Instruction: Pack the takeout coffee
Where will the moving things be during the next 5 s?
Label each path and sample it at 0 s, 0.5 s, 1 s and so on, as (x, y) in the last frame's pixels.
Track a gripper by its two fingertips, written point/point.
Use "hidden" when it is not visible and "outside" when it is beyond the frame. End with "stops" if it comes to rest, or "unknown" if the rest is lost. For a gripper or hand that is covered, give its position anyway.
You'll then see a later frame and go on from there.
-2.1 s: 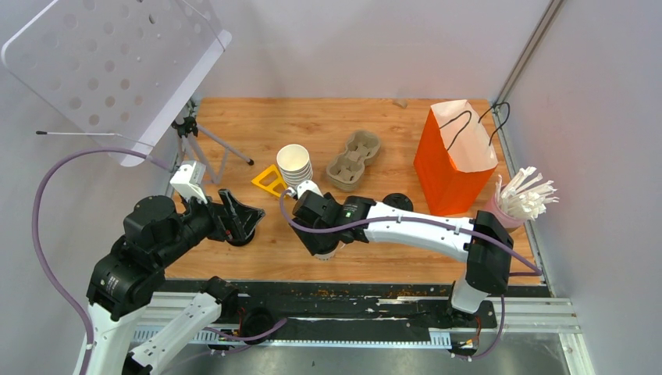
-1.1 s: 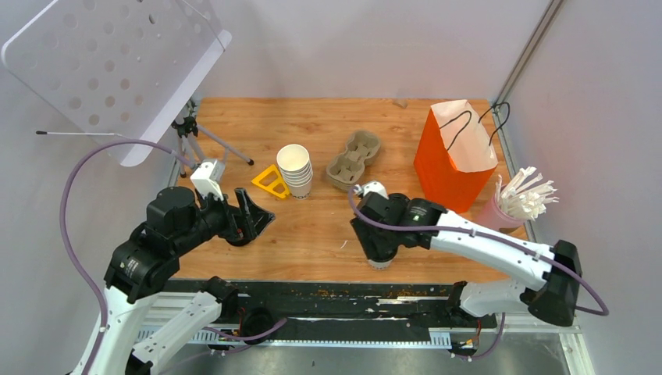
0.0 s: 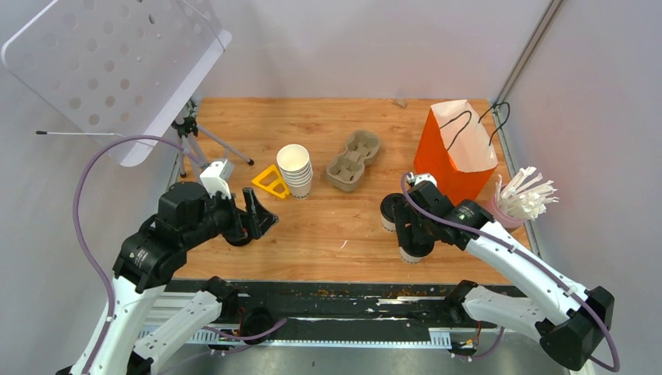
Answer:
orange paper bag: (455, 159) (455, 159) (455, 159) (455, 159) (455, 159) (455, 159) (449, 159) (419, 143) (389, 128) (358, 155) (331, 195)
robot's left gripper: (251, 214)/(277, 216) (251, 217)/(278, 218) (246, 205)/(274, 208) (255, 208)/(281, 212) (251, 215)/(277, 222) (255, 218)/(281, 227) (257, 217)/(280, 225) (261, 214)/(283, 217) (259, 199)/(282, 201) (242, 177)/(266, 177) (246, 190)/(269, 189)
robot's right gripper: (402, 237)/(433, 231) (395, 222)/(428, 215) (377, 204)/(408, 194) (385, 156)/(421, 149) (432, 138)/(470, 134) (426, 136)/(460, 129) (433, 136)/(442, 133) (445, 121)/(446, 120) (407, 114)/(408, 114) (355, 178)/(355, 177) (322, 217)/(322, 216)

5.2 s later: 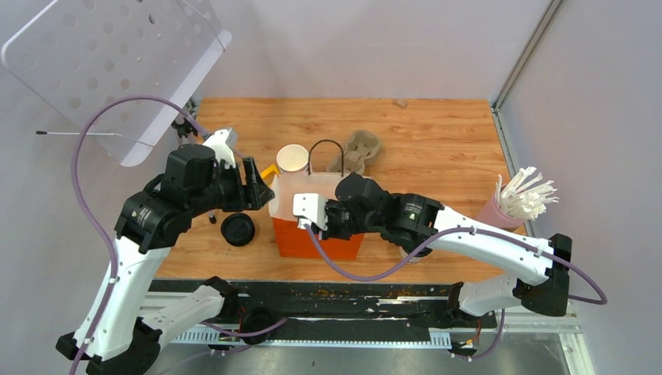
orange paper bag: (318, 214) (317, 215) (317, 218) (318, 221) (318, 225) (317, 225) (314, 225) (312, 225) stops
robot's left gripper: (250, 194)/(273, 193) (256, 204)/(278, 204) (257, 202)/(275, 201) (269, 203)/(273, 203) (265, 189)/(280, 188) (262, 205)/(282, 204) (275, 203)/(275, 203) (274, 205)/(274, 205) (271, 205)/(271, 205) (268, 202)/(268, 202) (251, 196)/(281, 196)
robot's right gripper: (315, 227)/(315, 223) (311, 229)/(311, 223) (311, 231)/(312, 216) (311, 237)/(311, 211) (309, 226)/(308, 205) (312, 235)/(310, 209) (312, 242)/(312, 203) (311, 236)/(315, 198) (310, 232)/(316, 192) (310, 221)/(319, 179) (311, 173)/(335, 138)

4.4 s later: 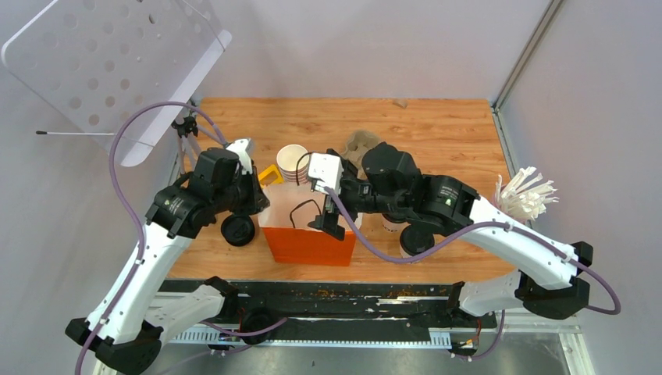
brown pulp cup carrier: (353, 160) (353, 160) (353, 160) (353, 160) (353, 160) (353, 160) (353, 160) (353, 157) (355, 150) (363, 137) (375, 119)
robot's left gripper: (268, 202)/(268, 202) (253, 196)/(280, 196) (244, 193)/(276, 194) (245, 194)/(275, 196) (248, 196)/(278, 198) (251, 196)/(279, 199) (250, 194)/(279, 197) (249, 195)/(277, 198) (245, 194)/(275, 198) (245, 196)/(274, 199) (242, 199)/(270, 201)
robot's right gripper: (309, 222)/(318, 180) (308, 187)/(328, 149) (341, 119)/(372, 113) (344, 144)/(362, 145) (347, 140)/(362, 144) (352, 146)/(365, 150) (353, 151)/(364, 155) (355, 152)/(363, 154) (354, 144)/(362, 146) (363, 121)/(372, 121) (378, 97)/(389, 97)

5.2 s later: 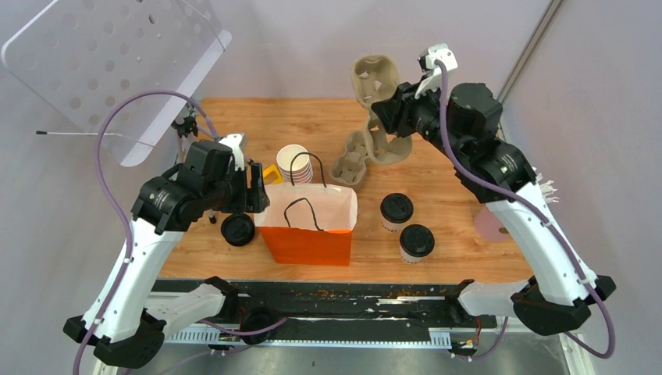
brown pulp cup carrier: (382, 110) (318, 154) (310, 176) (308, 190) (310, 197) (311, 203) (310, 206) (313, 214) (315, 219) (316, 222) (316, 225)
robot's left gripper: (242, 201)/(268, 201) (251, 202)/(269, 200) (257, 204)/(266, 203) (263, 202)/(263, 202) (264, 202)/(264, 202) (264, 203)/(264, 203) (267, 201)/(267, 201) (267, 202)/(267, 202) (272, 202)/(272, 202) (273, 202)/(273, 202) (265, 208)/(274, 207)
robot's right gripper: (375, 104)/(385, 100) (313, 154)/(319, 143) (301, 177)/(304, 166) (303, 197)/(305, 186) (305, 201)/(306, 190) (306, 208)/(307, 198) (304, 212)/(305, 202) (308, 221)/(309, 210) (309, 226)/(310, 216) (313, 228)/(314, 218) (313, 223)/(314, 213)

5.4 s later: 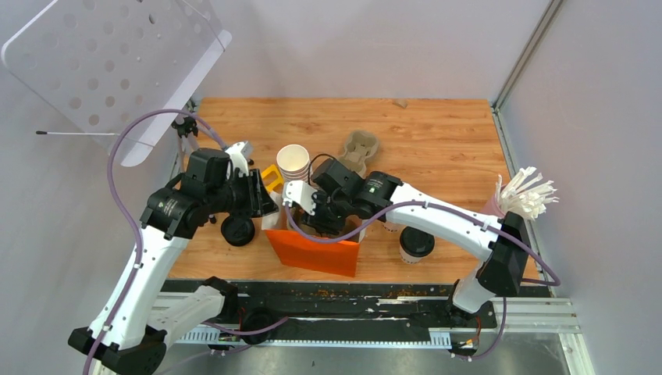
brown pulp cup carrier: (317, 227) (317, 228) (316, 231) (315, 237) (314, 240) (313, 241) (313, 241) (313, 241) (314, 241) (316, 241) (314, 233)
robot's left gripper: (267, 209)/(277, 208) (260, 210)/(277, 208) (265, 212)/(276, 211) (268, 213)/(274, 212) (265, 212)/(276, 212) (263, 204)/(279, 204) (252, 196)/(270, 196) (261, 206)/(277, 207) (277, 200)/(277, 200) (261, 200)/(288, 201) (247, 211)/(276, 212)
robot's right gripper: (319, 229)/(320, 220) (318, 229)/(321, 212) (305, 224)/(308, 211) (300, 234)/(302, 224) (299, 226)/(302, 213) (300, 211)/(307, 188) (323, 193)/(336, 170) (334, 213)/(345, 193) (340, 206)/(341, 204) (338, 197)/(338, 196) (336, 203)/(336, 202)

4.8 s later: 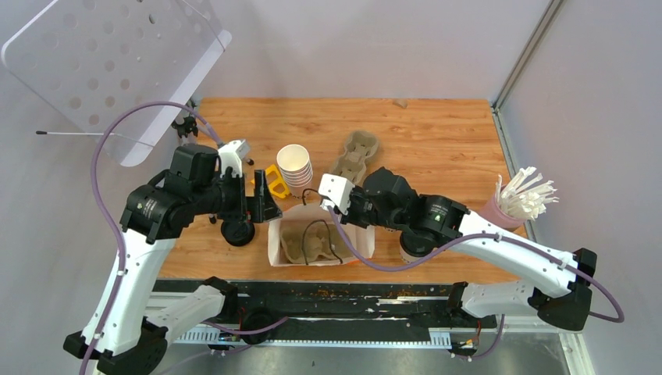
orange paper bag: (320, 234) (311, 224) (313, 220) (315, 221) (317, 220) (320, 216) (314, 218) (314, 219) (316, 213) (317, 207) (314, 207)
brown pulp cup carrier: (317, 241) (311, 225) (313, 223) (314, 230) (315, 229) (315, 223) (311, 217) (310, 215) (309, 207) (309, 198) (311, 198)
stack of white paper cups: (296, 171) (296, 171) (296, 171) (296, 171) (296, 171) (296, 171) (296, 171) (296, 171) (301, 161) (308, 151) (310, 146)
robot's left gripper: (253, 212)/(280, 213) (243, 210)/(271, 210) (240, 212)/(268, 212) (244, 219)/(269, 219) (278, 198)/(278, 198) (278, 210)/(278, 210) (266, 216)/(285, 216) (269, 218)/(278, 218) (277, 211)/(277, 211) (280, 204)/(280, 204) (274, 225)/(274, 225)
robot's right gripper: (337, 205)/(337, 204) (333, 194)/(333, 193) (334, 196)/(334, 195) (333, 202)/(333, 201) (330, 197)/(330, 196) (335, 190)/(336, 189) (340, 190)/(340, 190) stops

